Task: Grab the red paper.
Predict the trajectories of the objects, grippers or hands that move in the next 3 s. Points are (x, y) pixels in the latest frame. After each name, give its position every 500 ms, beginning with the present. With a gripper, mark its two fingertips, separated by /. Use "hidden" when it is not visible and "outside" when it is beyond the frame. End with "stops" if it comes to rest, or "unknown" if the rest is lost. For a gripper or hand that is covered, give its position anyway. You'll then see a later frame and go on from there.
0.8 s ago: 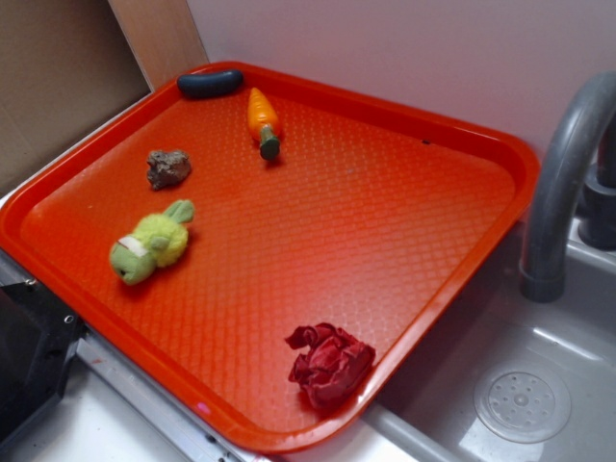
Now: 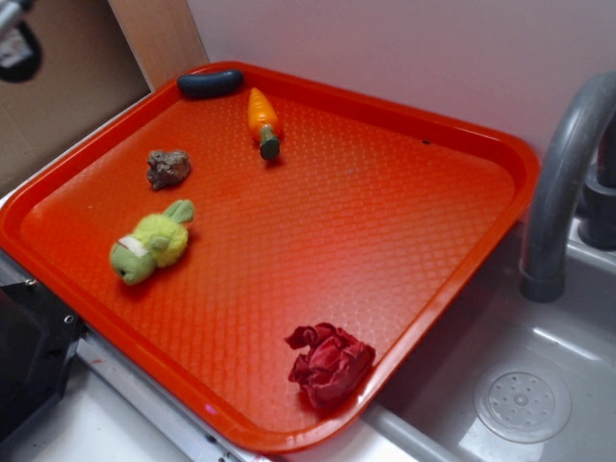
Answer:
crumpled red paper: (330, 364) (330, 364) (330, 364) (330, 364) (319, 358) (291, 345) (263, 331)
robot's right gripper: outside/(37, 57) (133, 134)/(189, 145) (234, 207)/(293, 230) (302, 281)/(349, 314) (330, 344)/(368, 381) (343, 355)/(375, 383) (298, 320)/(319, 342)

